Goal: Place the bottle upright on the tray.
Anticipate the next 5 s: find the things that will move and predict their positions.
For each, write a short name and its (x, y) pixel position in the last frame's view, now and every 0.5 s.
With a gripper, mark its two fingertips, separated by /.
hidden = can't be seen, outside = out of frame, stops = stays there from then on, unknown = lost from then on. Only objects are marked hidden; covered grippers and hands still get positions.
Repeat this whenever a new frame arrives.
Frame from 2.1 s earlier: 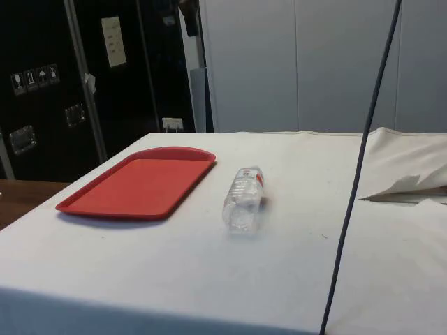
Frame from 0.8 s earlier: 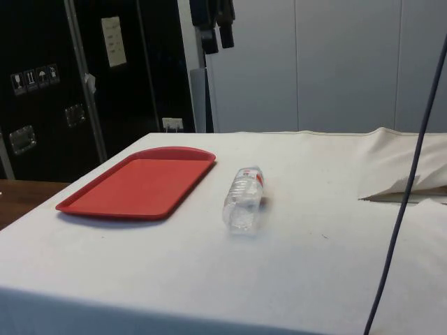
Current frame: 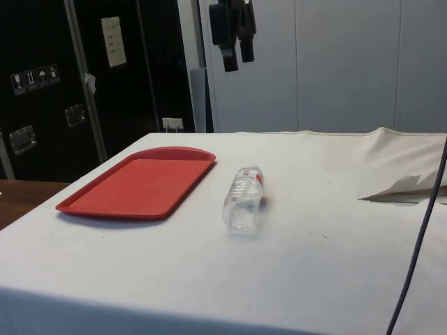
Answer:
black two-finger gripper: (231, 70)/(248, 61) (233, 85)/(252, 74) (233, 98)/(256, 85) (232, 109)/(259, 95) (232, 121)/(263, 105) (233, 128)/(267, 113) (232, 136)/(269, 123) (231, 143)/(271, 132) (231, 147)/(273, 136) (231, 150)/(275, 140) (230, 153)/(277, 143)

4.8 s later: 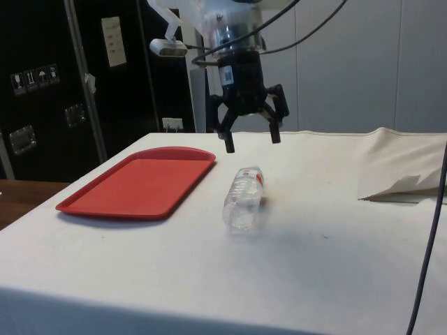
black two-finger gripper: (230, 152)/(277, 142) (230, 154)/(277, 144) (225, 158)/(272, 149) (222, 168)/(269, 159) (220, 174)/(267, 166) (220, 177)/(267, 170) (220, 179)/(267, 173) (222, 176)/(269, 171) (224, 177)/(270, 172) (225, 180)/(272, 176) (226, 183)/(272, 179)

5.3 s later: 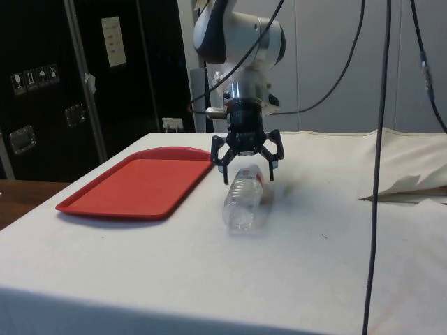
black two-finger gripper: (226, 184)/(272, 181) (222, 186)/(267, 183) (224, 185)/(268, 183) (226, 187)/(270, 185) (228, 188)/(272, 186) (228, 190)/(272, 188) (228, 191)/(272, 189) (228, 192)/(272, 189) (228, 193)/(272, 190) stops

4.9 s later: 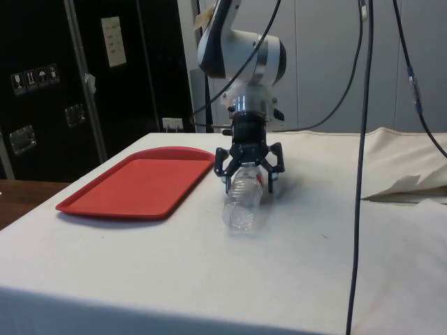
clear plastic bottle: (244, 200) (242, 191) (239, 184) (235, 175) (231, 167) (228, 162) (225, 157) (222, 152) (220, 147) (218, 142) (216, 137)
black two-finger gripper: (228, 194)/(271, 193) (235, 189)/(259, 188) (233, 183)/(257, 182) (229, 173)/(253, 172) (226, 164)/(249, 163) (222, 157)/(246, 156) (218, 151)/(242, 149) (215, 144)/(238, 142) (212, 138)/(235, 136) (210, 132)/(233, 129) (207, 126)/(231, 123)

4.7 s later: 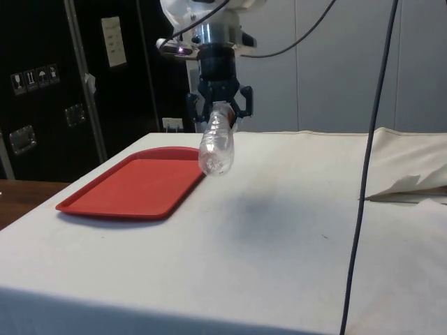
clear plastic bottle: (217, 140) (216, 135) (214, 130) (210, 124) (204, 118) (195, 113) (186, 108) (177, 103) (169, 100) (162, 98) (156, 97)
black two-finger gripper: (209, 130)/(232, 127) (206, 124)/(230, 121) (204, 118)/(228, 114) (200, 112)/(223, 109) (193, 105)/(216, 103) (183, 100)/(206, 97) (174, 94)/(196, 92) (165, 89)/(188, 86) (157, 85)/(179, 83) (149, 82)/(171, 80) (143, 81)/(164, 78)

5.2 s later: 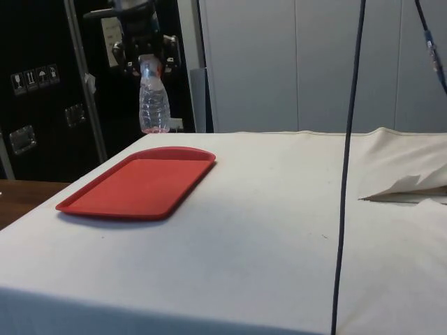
clear plastic bottle: (154, 96) (152, 98) (149, 99) (147, 102) (145, 106) (143, 113) (142, 121) (142, 130) (142, 140) (144, 145) (146, 149)
black two-finger gripper: (141, 80)/(161, 77) (139, 82)/(158, 79) (136, 83)/(155, 80) (134, 86)/(153, 83) (132, 91)/(150, 88) (130, 97)/(148, 95) (129, 106)/(147, 103) (129, 115)/(146, 112) (129, 124)/(146, 121) (131, 130)/(148, 127) (132, 133)/(149, 131)

